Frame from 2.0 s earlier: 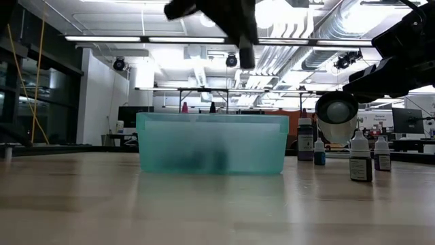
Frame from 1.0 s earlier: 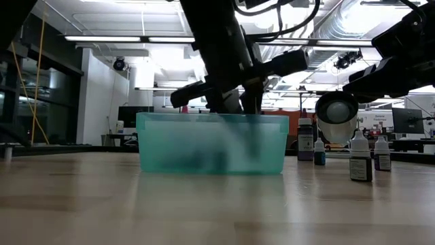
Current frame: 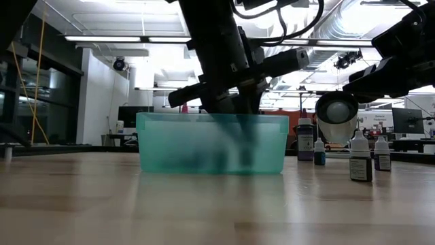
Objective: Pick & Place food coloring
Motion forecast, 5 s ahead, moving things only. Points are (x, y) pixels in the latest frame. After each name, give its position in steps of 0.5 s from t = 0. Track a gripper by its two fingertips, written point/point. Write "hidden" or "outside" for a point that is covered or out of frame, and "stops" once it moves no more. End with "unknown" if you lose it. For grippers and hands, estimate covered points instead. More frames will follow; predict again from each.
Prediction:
robot's left gripper: (245, 141)/(251, 141) (245, 133)/(269, 131) (269, 56)/(291, 45) outside outside (161, 3)/(161, 3) (120, 19)/(120, 19) (85, 2)/(85, 2) (89, 6)/(89, 6) (101, 28)/(101, 28) (100, 50)/(100, 50)
robot's right gripper: (344, 90)/(344, 90) (344, 90)/(344, 90) (344, 91)/(344, 91) (344, 92)/(344, 92) (344, 95)/(344, 95) (345, 99)/(345, 99) stops

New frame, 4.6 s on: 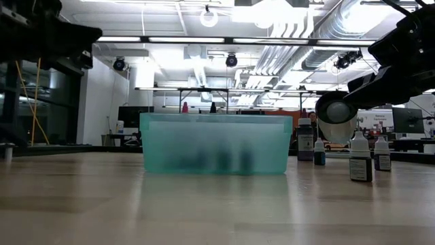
robot's left gripper: (101, 35)/(101, 35) (100, 52)/(100, 52) (104, 60)/(104, 60) stops
robot's right gripper: (345, 101)/(345, 101) (345, 101)/(345, 101) (345, 101)/(345, 101) (345, 101)/(345, 101) (345, 101)/(345, 101) (345, 102)/(345, 102) (339, 104)/(339, 104) (330, 82)/(330, 82) (331, 57)/(331, 57) (332, 57)/(332, 59) (315, 64)/(318, 68)

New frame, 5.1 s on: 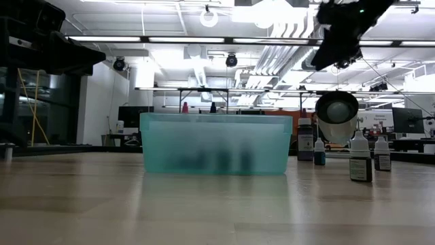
tall bottle with purple cap: (305, 135) (305, 135) (305, 135) (305, 135) (305, 135) (305, 135) (305, 135) (305, 135) (305, 134) (293, 100) (272, 59)
robot's right gripper: (310, 67)/(314, 71) (300, 85)/(308, 89) (303, 89)/(311, 93) (311, 100)/(306, 101) (312, 112)/(300, 111) (308, 122)/(298, 123) (305, 124)/(299, 125) (306, 124)/(302, 125) (305, 124)/(303, 125) (294, 90)/(293, 93) (276, 39)/(274, 45)

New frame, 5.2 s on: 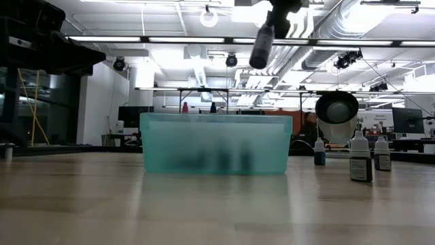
tall bottle with purple cap: (263, 43) (247, 66) (239, 102) (232, 132) stops
robot's right gripper: (266, 26)/(264, 34) (248, 62)/(245, 68) (236, 99)/(235, 101) (231, 114)/(231, 115) (231, 115)/(231, 117) (231, 118)/(231, 119) (243, 84)/(243, 87) (291, 40)/(281, 50) outside/(389, 47) outside outside

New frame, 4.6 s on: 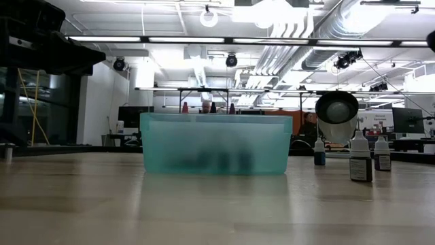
tall bottle with blue cap: hidden hidden hidden hidden hidden hidden hidden (401, 1) (400, 15) (286, 54) (235, 107)
robot's right gripper: outside outside outside outside outside outside outside outside outside (244, 18)/(243, 27) (233, 88)/(237, 92)

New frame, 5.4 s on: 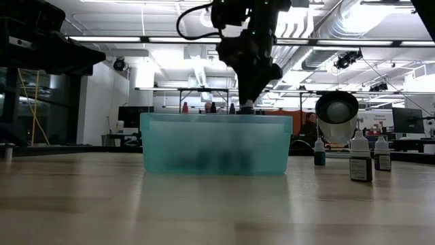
tall bottle with blue cap: (243, 127) (244, 129) (245, 134) (245, 134) (243, 133) (245, 135) stops
robot's right gripper: (243, 104)/(247, 106) (244, 107)/(249, 108) (242, 112)/(248, 113) (242, 112)/(248, 114) (238, 111)/(244, 113) (239, 112)/(246, 113) (239, 122)/(247, 123) (238, 115)/(248, 118) (237, 94)/(250, 100) (299, 82)/(301, 85) (319, 122)/(331, 124)

